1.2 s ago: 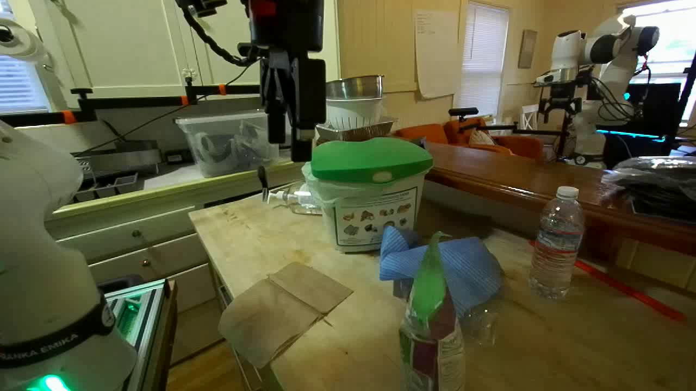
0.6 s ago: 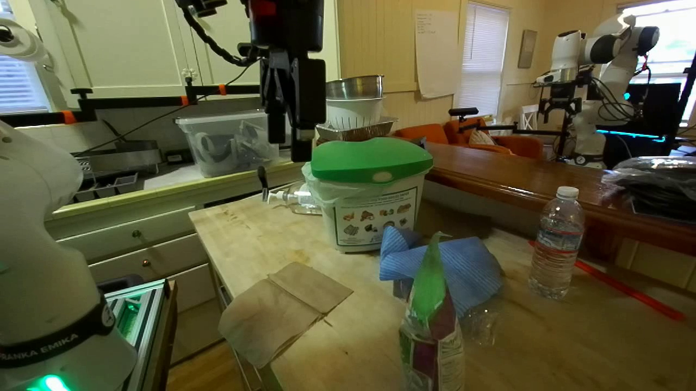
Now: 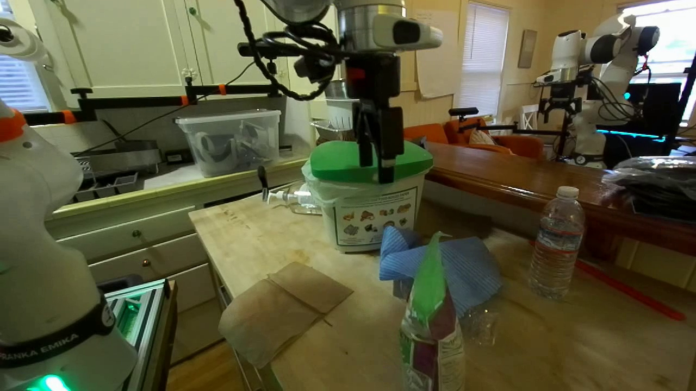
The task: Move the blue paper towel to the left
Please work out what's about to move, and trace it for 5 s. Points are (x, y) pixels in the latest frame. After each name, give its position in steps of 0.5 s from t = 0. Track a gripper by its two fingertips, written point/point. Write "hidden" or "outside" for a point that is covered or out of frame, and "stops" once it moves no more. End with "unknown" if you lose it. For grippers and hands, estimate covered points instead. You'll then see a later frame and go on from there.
blue paper towel: (444, 270) (444, 270) (444, 270) (444, 270) (442, 270) (440, 266) (448, 222) (466, 112) (389, 63) (336, 67) (319, 84)
gripper: (386, 183)/(367, 169) (407, 226)/(396, 204) (405, 245)/(398, 220) (421, 260)/(414, 235) (418, 272)/(415, 259) (417, 262)/(417, 262) (429, 188)/(429, 187) (443, 47)/(443, 46) outside (333, 2)/(333, 2) (321, 26)/(321, 26)

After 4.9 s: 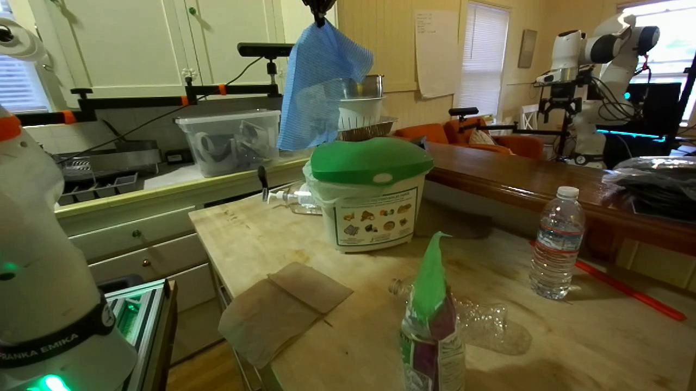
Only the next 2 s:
blue paper towel: (319, 84) (322, 86) (358, 101) (358, 114) (348, 126)
gripper: (321, 26)/(321, 26) (325, 28)/(325, 28) (357, 49)/(357, 49) (335, 69)/(334, 69) (331, 89)/(323, 81)

